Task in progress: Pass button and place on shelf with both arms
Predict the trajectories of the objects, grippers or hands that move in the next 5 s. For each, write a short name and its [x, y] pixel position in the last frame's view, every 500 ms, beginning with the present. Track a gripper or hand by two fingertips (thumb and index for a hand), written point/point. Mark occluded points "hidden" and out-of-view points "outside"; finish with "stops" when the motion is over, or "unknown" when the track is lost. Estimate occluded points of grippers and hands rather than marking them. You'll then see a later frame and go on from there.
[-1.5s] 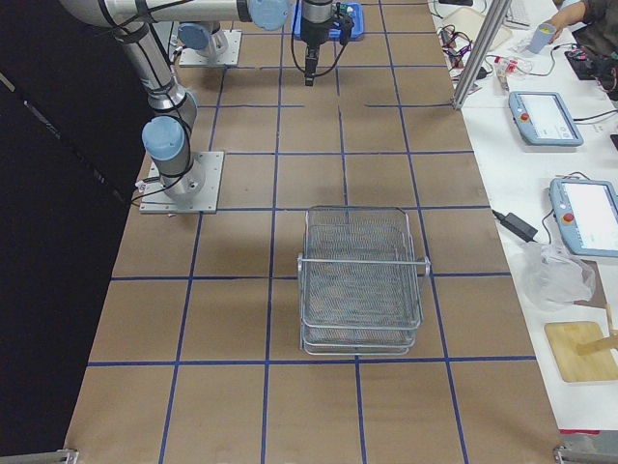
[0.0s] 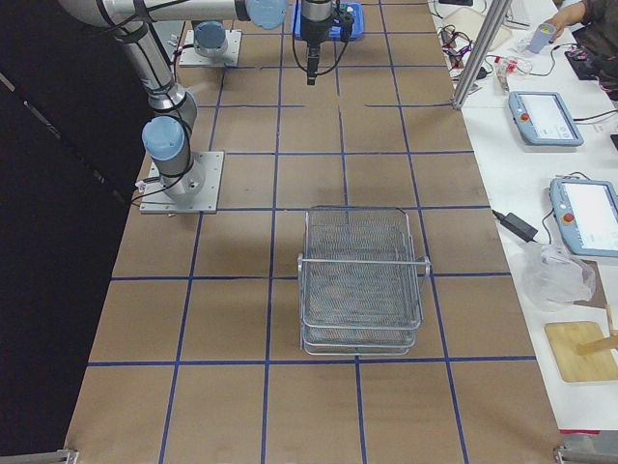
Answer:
robot's left gripper: outside outside/[330, 2] [331, 11]/[328, 20] [330, 18]/[327, 26] [330, 20]/[329, 24] [338, 15]/[337, 18] [347, 27]/[352, 25] [354, 34]/[362, 30] [344, 46]/[354, 43] [342, 44]/[353, 41] [339, 42]/[351, 39]
robot's right gripper: [312, 66]/[311, 85] [312, 65]/[310, 84] [312, 66]/[310, 86] [312, 69]/[310, 89] [312, 71]/[309, 90] [312, 71]/[310, 91] [319, 81]/[313, 102] [334, 74]/[317, 97] [349, 54]/[323, 71] [361, 58]/[333, 71] [361, 56]/[332, 64]

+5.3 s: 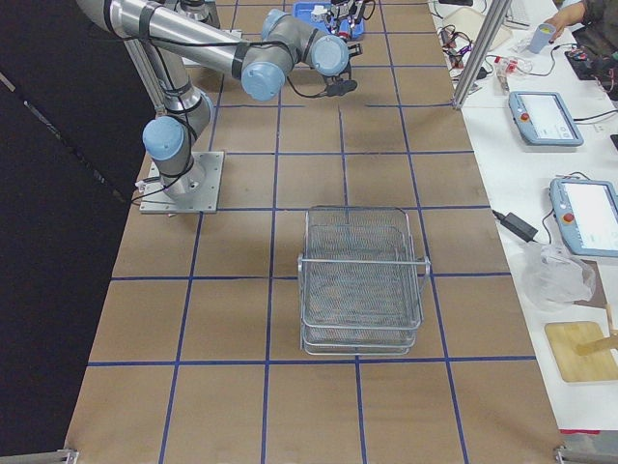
robot's right gripper: [351, 54]/[323, 62] [344, 53]/[316, 60] [346, 52]/[318, 59] [350, 50]/[322, 57] [351, 54]/[323, 60] [349, 51]/[321, 56] [349, 50]/[322, 55] [354, 49]/[326, 54] [354, 48]/[327, 53] [351, 49]/[329, 52] [347, 47]/[336, 49]

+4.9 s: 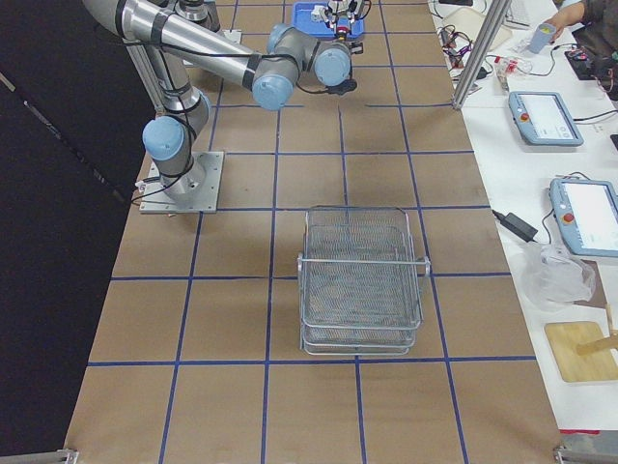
red push button: [342, 30] [341, 33] [343, 34] [340, 71] [336, 117] [338, 161] [346, 195] [352, 214] [352, 221] [352, 227] [352, 227]
robot's left gripper: [337, 40]/[349, 37] [336, 38]/[350, 35] [330, 32]/[357, 23] [344, 23]/[370, 11] [350, 33]/[374, 20] [348, 35]/[369, 26] [335, 26]/[349, 25] [326, 12]/[329, 19] outside/[321, 9] outside/[325, 1] outside
robot's right gripper: [347, 47]/[336, 49] [347, 47]/[336, 49] [350, 49]/[340, 52] [361, 77]/[351, 82] [346, 117]/[339, 125] [344, 165]/[342, 175] [357, 201]/[358, 211] [358, 211]/[359, 222] [355, 217]/[357, 230] [354, 205]/[358, 232] [348, 144]/[353, 170]

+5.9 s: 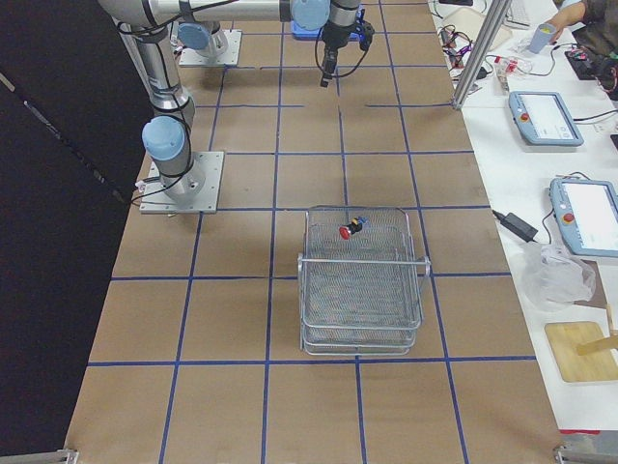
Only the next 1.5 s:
person's hand: [552, 41]/[543, 26] [552, 35]/[542, 24] [552, 30]/[542, 23] [552, 26]/[542, 21]

